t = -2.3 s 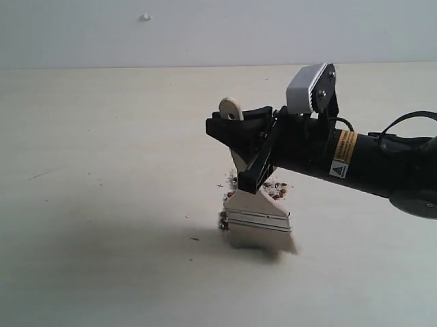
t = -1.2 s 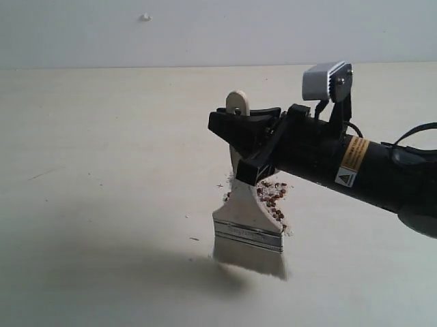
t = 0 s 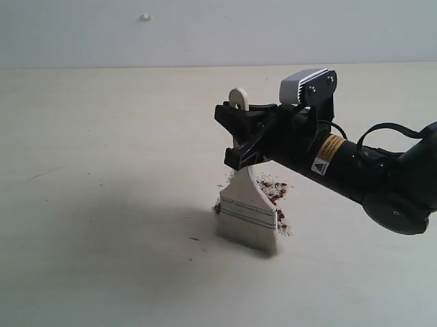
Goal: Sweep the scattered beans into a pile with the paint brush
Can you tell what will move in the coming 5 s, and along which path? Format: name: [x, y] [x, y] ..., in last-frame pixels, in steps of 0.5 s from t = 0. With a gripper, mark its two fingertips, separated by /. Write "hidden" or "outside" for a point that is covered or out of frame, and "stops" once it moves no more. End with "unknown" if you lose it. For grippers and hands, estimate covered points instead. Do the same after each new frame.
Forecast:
wide paint brush with pale wooden handle: [247, 191] [300, 151] [341, 143] [338, 153] [313, 158] [306, 156] [324, 165] [340, 202] [339, 235] [334, 247] [338, 238]
robot's right gripper: [215, 113]/[220, 110] [240, 63]/[246, 61] [364, 41]/[372, 41] [346, 71]/[354, 71] [313, 78]/[319, 78] [304, 78]/[310, 79] [363, 89]/[369, 91] [353, 109]/[359, 110] [332, 141]/[338, 141] [306, 151]/[312, 149] [313, 146]/[320, 144]

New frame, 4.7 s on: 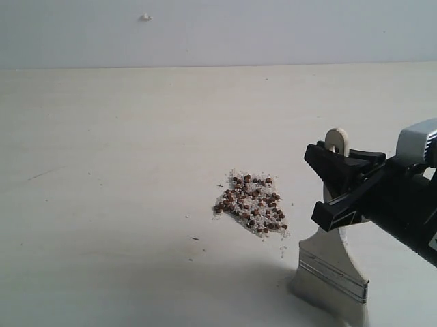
wide paint brush with pale wooden handle: [333, 248] [341, 232] [342, 230] [348, 250] [338, 256] [323, 250] [303, 215] [298, 193] [321, 211] [330, 240] [318, 261]
robot's right gripper: [306, 151]/[312, 149] [327, 133]/[334, 131] [329, 111]/[335, 109] [312, 155]/[318, 152] [285, 156]/[290, 153] [277, 160]/[283, 157] [256, 128]/[262, 125] [252, 106]/[258, 103] [283, 108]/[289, 105] [259, 155]/[265, 149] [242, 183]/[246, 177]

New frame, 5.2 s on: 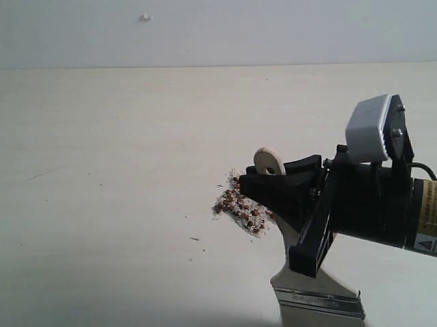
wide paint brush with pale wooden handle: [311, 268] [306, 258] [296, 212] [293, 190] [327, 177] [328, 183] [316, 184] [306, 174] [302, 155] [337, 134] [328, 152]
robot's right gripper: [239, 183]/[243, 177] [242, 175]/[247, 170] [255, 135]/[260, 132] [254, 102]/[260, 99] [328, 81]/[335, 81] [344, 103]/[350, 104] [309, 103]/[316, 104] [304, 84]/[311, 84] [307, 62]/[313, 62] [335, 46]/[343, 45] [339, 70]/[346, 71]

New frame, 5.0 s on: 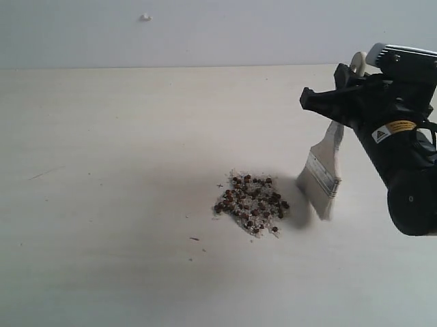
wide paint brush with pale wooden handle: [328, 152] [359, 165] [363, 173] [362, 174] [362, 174] [362, 174] [362, 174] [345, 167] [328, 160] [329, 159] [332, 155]
robot's right gripper: [339, 70]/[346, 71] [392, 78]/[399, 80] [388, 85]/[396, 87] [389, 85]/[396, 87] [389, 86]/[396, 88] [389, 86]/[396, 88] [389, 86]/[396, 88] [373, 70]/[379, 74] [366, 70]/[371, 74] stops

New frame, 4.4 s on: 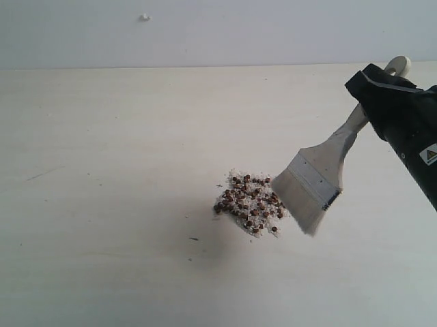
wide paint brush with pale wooden handle: [328, 160] [332, 156] [336, 152] [335, 136] [373, 107] [358, 101] [317, 115] [300, 131] [296, 126] [292, 121] [279, 130]
robot's right gripper: [366, 70]/[371, 74] [366, 70]/[371, 74] [366, 70]/[371, 74] [370, 50]/[376, 52] [352, 20]/[359, 19] outside [294, 45]/[298, 44] [283, 65]/[285, 65] [287, 38]/[290, 38] [278, 49]/[281, 49] [256, 66]/[258, 67]

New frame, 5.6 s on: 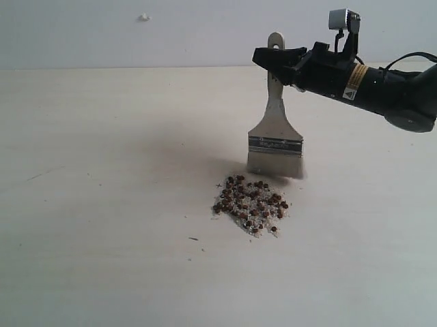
wide paint brush with pale wooden handle: [275, 123] [281, 115] [290, 109] [311, 125] [330, 129] [329, 142] [324, 149] [372, 115] [350, 183] [347, 194] [343, 205]
robot's right gripper: [255, 53]/[258, 52] [251, 58]/[254, 57] [265, 34]/[268, 33] [288, 44]/[292, 42] [319, 51]/[325, 50] [337, 61]/[342, 62] [329, 63]/[334, 64] [323, 37]/[329, 37] [293, 113]/[296, 116] [298, 142]/[303, 145] [312, 133]/[326, 140]

